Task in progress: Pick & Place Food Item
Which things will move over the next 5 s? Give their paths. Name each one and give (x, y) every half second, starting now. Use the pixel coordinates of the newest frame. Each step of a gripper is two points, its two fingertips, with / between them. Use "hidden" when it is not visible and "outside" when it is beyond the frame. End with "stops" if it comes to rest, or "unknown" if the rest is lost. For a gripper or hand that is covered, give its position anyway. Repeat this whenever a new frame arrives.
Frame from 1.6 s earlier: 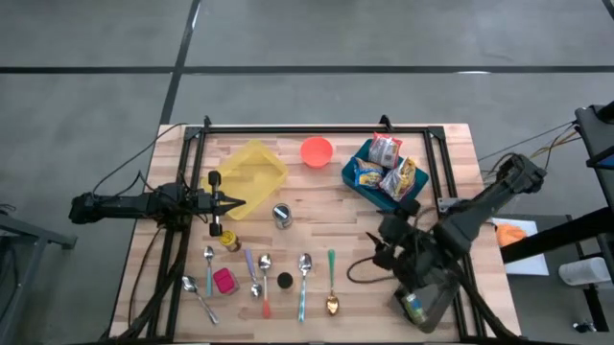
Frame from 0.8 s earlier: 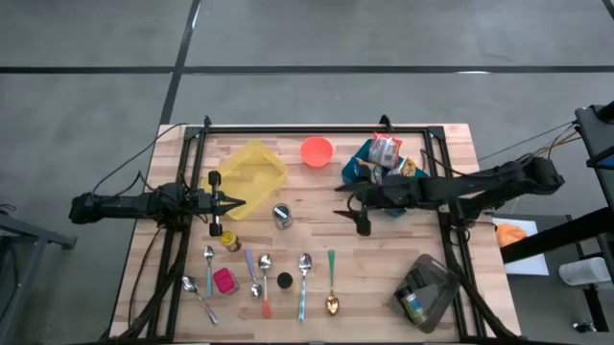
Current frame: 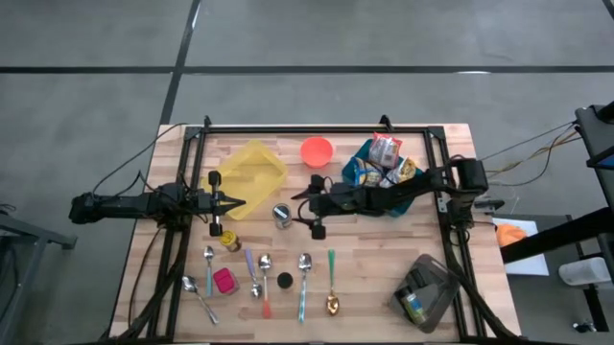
silver-lidded shaker: (282, 217) (282, 217) (282, 217) (282, 216) (283, 216) (283, 216) (288, 213) (296, 208) (333, 204) (374, 230) (409, 255)
robot's right gripper: (291, 218)/(291, 199) (284, 225)/(285, 202) (276, 227)/(276, 204) (277, 228)/(277, 205) (276, 224)/(277, 207) (277, 223)/(277, 207) (277, 222)/(278, 206) (291, 216)/(292, 199) (326, 214)/(331, 195) (363, 231)/(370, 215) (400, 268)/(410, 257)

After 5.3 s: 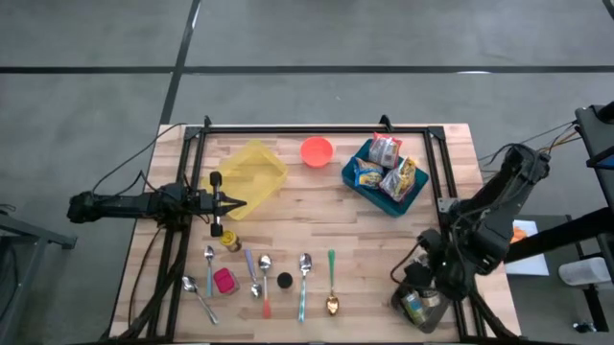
silver-lidded shaker: (425, 265) (433, 272) hidden hidden hidden hidden (430, 275) stops
robot's right gripper: (411, 277)/(424, 269) (429, 283)/(446, 277) (430, 274)/(448, 269) (425, 269)/(444, 265) (422, 268)/(443, 262) (420, 273)/(442, 266) (425, 279)/(447, 272) (414, 268)/(434, 259) (385, 235)/(402, 220) (351, 224)/(361, 203) (327, 227)/(328, 204)

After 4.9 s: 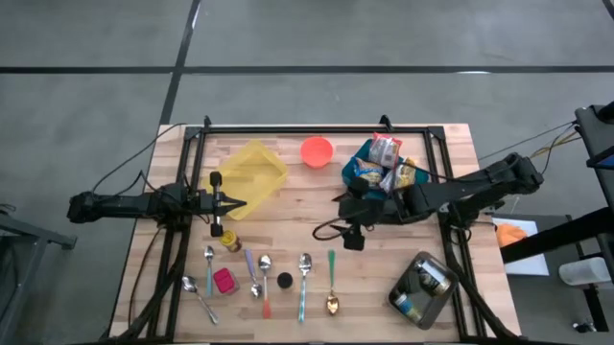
black-lidded spice jar: (285, 281) (285, 281) (285, 281) (285, 281) (285, 281) (285, 281) (285, 281) (286, 280) (288, 278) (291, 275) (308, 274)
robot's right gripper: (330, 224)/(333, 201) (322, 242)/(319, 219) (319, 265)/(314, 242) (300, 283)/(293, 261) (289, 290)/(282, 267) (290, 289)/(282, 267) (284, 290)/(277, 269) (283, 291)/(275, 269) (281, 286)/(276, 273) (280, 284)/(276, 270) (305, 281)/(303, 266)

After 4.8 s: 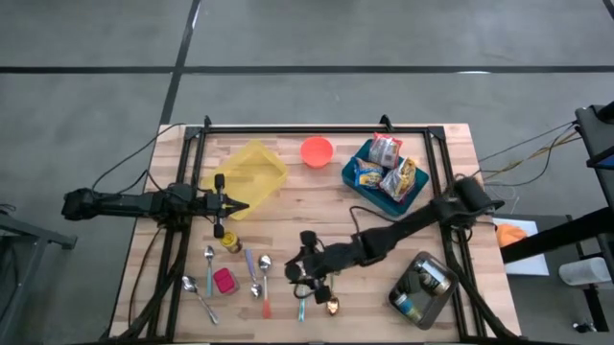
silver-lidded shaker: (433, 276) (433, 276) (433, 276) hidden (433, 276) (433, 276) (433, 276) (433, 276) (430, 268) stops
black-lidded spice jar: (293, 273) (332, 276) (370, 280) (403, 290) (419, 298) (427, 301) (426, 293) (422, 287) (418, 283) stops
robot's right gripper: (289, 280)/(286, 266) (332, 277)/(334, 261) (363, 284)/(365, 268) (398, 295)/(397, 279) (422, 308)/(419, 292) (427, 309)/(423, 292) (424, 297)/(422, 282) (418, 286)/(419, 271) (412, 282)/(415, 269) stops

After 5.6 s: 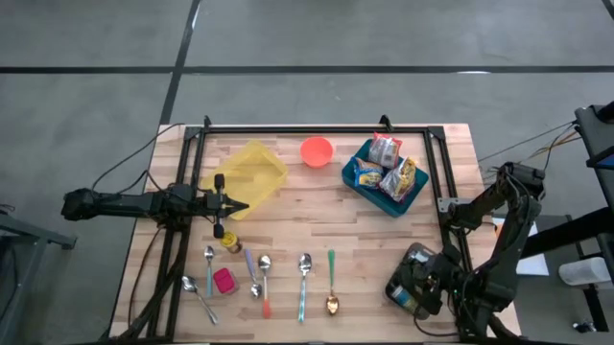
robot's right gripper: (411, 280)/(418, 265) (410, 283)/(420, 262) (405, 279)/(415, 257) (387, 270)/(396, 246) (359, 262)/(365, 237) (336, 269)/(333, 243) (326, 268)/(318, 242) (319, 236)/(314, 211) (319, 207)/(315, 185) (314, 201)/(310, 177) (312, 199)/(308, 175)

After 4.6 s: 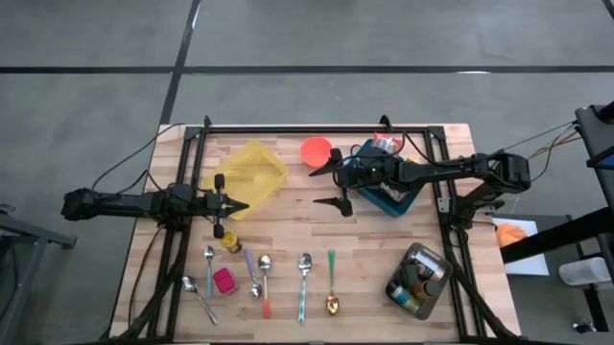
robot's left gripper: (249, 206)/(249, 206) (249, 206)/(249, 206) (249, 206)/(249, 206) (237, 192)/(237, 192) (239, 202)/(239, 202) (219, 215)/(220, 215) (213, 219)/(223, 232) (218, 226)/(230, 244) (220, 224)/(233, 241) (221, 226)/(233, 243) (223, 229)/(235, 245)

